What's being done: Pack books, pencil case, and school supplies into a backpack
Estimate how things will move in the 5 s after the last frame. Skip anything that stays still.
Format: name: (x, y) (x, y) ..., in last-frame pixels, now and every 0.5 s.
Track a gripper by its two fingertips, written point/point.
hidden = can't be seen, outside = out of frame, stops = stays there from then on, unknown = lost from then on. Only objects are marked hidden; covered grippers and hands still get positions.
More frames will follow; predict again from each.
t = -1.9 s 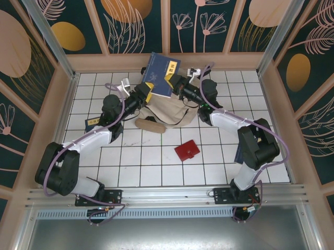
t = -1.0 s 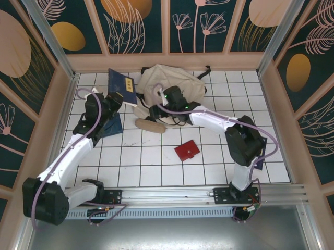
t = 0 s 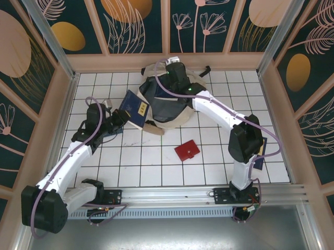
navy book with yellow label: (134, 109) (147, 103) (160, 97) (163, 91) (165, 86) (165, 86) (165, 89) (164, 90) hidden hidden hidden
tan pencil case: (149, 128) (147, 132) (146, 136) stops
robot's left gripper: (122, 114)/(123, 113) (141, 115)/(142, 114) (150, 99)/(151, 98) (162, 97)/(162, 96) (163, 89)/(163, 88) (160, 90)/(162, 84) (149, 93)/(153, 86) (117, 114)/(126, 104) (92, 112)/(105, 100) (99, 102)/(112, 91) (103, 109)/(115, 99)
robot's right gripper: (171, 73)/(171, 73) (168, 72)/(168, 72) (165, 74)/(165, 74) (162, 77)/(163, 77) (160, 78)/(161, 78) (161, 78)/(161, 78) (168, 76)/(168, 76) (170, 92)/(170, 92) (165, 107)/(172, 106) (159, 104)/(172, 101) (158, 103)/(171, 100)

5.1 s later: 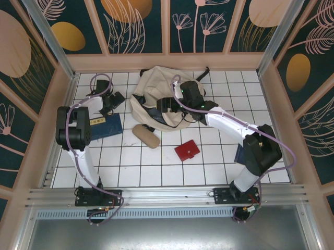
teal-blue book with yellow label: (104, 127) (104, 138) (103, 144) (104, 143) (112, 138) (114, 137) (116, 136) (116, 134) (116, 131) (117, 128) (120, 121)
robot's left gripper: (104, 111)/(116, 100) (108, 122)/(120, 111) (93, 127)/(105, 113) (80, 157)/(89, 141) (89, 142)/(97, 133) (93, 143)/(100, 134) (98, 145)/(104, 136) (100, 144)/(105, 137) (100, 145)/(105, 137) (92, 138)/(101, 123) (105, 127)/(111, 114)
robot's right gripper: (158, 103)/(171, 100) (159, 101)/(172, 99) (141, 99)/(154, 95) (128, 107)/(140, 102) (128, 104)/(139, 100) (117, 116)/(125, 111) (119, 126)/(125, 123) (118, 128)/(122, 126) (116, 126)/(117, 126) (119, 116)/(120, 116) (126, 109)/(126, 110)

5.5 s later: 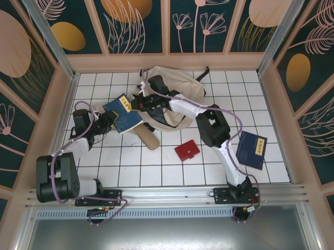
teal-blue book with yellow label: (123, 113) (113, 98) (133, 85) (137, 81) (140, 78) (141, 79) (139, 84) (130, 90) (125, 99) (134, 108) (146, 114)
robot's left gripper: (112, 118)/(113, 114) (102, 99)/(103, 98) (121, 82)/(122, 82) (127, 77)/(127, 76) (127, 77)/(127, 73) (130, 82)/(129, 79) (131, 82)/(131, 81) (117, 93)/(118, 91) (111, 102)/(112, 101) (122, 105)/(123, 104) (136, 118)/(137, 117)
robot's right gripper: (129, 107)/(129, 107) (135, 95)/(143, 96) (141, 86)/(148, 87) (148, 75)/(149, 77) (151, 73)/(151, 73) (155, 73)/(155, 73) (154, 76)/(154, 78) (153, 100)/(165, 96) (158, 116)/(164, 112) (166, 83)/(167, 83) (166, 73)/(166, 73)

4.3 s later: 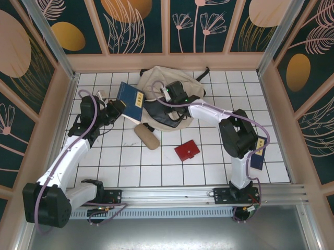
teal-blue book with yellow label: (129, 103) (141, 117) (153, 111) (166, 97) (168, 89) (168, 87) (168, 89) (167, 90) hidden hidden hidden
robot's left gripper: (118, 104)/(119, 103) (130, 116)/(131, 115) (142, 110)/(143, 109) (157, 97)/(157, 96) (161, 88)/(161, 86) (162, 87)/(162, 86) (154, 94)/(157, 85) (144, 110)/(148, 100) (126, 117)/(137, 107) (122, 105)/(139, 98) (132, 98)/(148, 91)
robot's right gripper: (165, 102)/(166, 102) (167, 73)/(167, 73) (164, 75)/(164, 75) (162, 78)/(162, 78) (161, 80)/(161, 80) (161, 85)/(162, 85) (164, 83)/(165, 83) (166, 83)/(166, 83) (163, 98)/(175, 98) (223, 106)/(235, 114) (256, 132)/(265, 145)

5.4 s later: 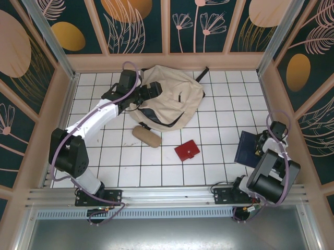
navy book with yellow label: (251, 150) (248, 148) (222, 139) (224, 140) (224, 141) (220, 138) (208, 132) (208, 130) (208, 129) (207, 127) (202, 121)
robot's left gripper: (138, 92)/(154, 86) (153, 96)/(168, 90) (187, 110)/(200, 107) (192, 123)/(204, 120) (192, 125)/(204, 123) (191, 129)/(202, 128) (190, 126)/(200, 125) (191, 128)/(200, 127) (192, 125)/(198, 124) (192, 124)/(197, 123) (192, 118)/(196, 117)
robot's right gripper: (260, 141)/(267, 155) (256, 138)/(262, 151) (231, 128)/(238, 139) (229, 135)/(238, 145) (234, 136)/(245, 147) (226, 137)/(234, 145) (214, 133)/(220, 139) (215, 135)/(219, 138) (215, 134)/(218, 136) (214, 132)/(217, 135) (210, 121)/(212, 123)

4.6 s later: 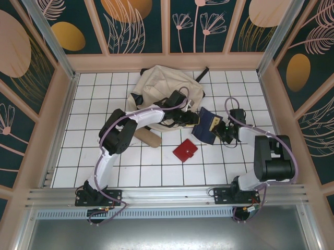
navy book with yellow label: (207, 126) (201, 119) (199, 119) (197, 119) (196, 119) (196, 117) (194, 106) (187, 94) (179, 83) (179, 79) (181, 78)
robot's left gripper: (192, 121)/(197, 121) (188, 118)/(193, 117) (177, 115)/(184, 113) (179, 117)/(187, 115) (181, 118)/(188, 115) (184, 116)/(185, 116) (182, 102)/(182, 102) (173, 87)/(173, 87) (169, 77)/(170, 76) (169, 76)/(169, 76) (162, 81)/(166, 77)
robot's right gripper: (213, 131)/(216, 133) (208, 119)/(210, 122) (205, 119)/(207, 120) (206, 118)/(206, 118) (206, 118)/(206, 119) (206, 118)/(206, 119) (205, 105)/(214, 111) (188, 85)/(193, 89) (187, 80)/(191, 85) (184, 78)/(184, 81) (185, 76)/(185, 77)

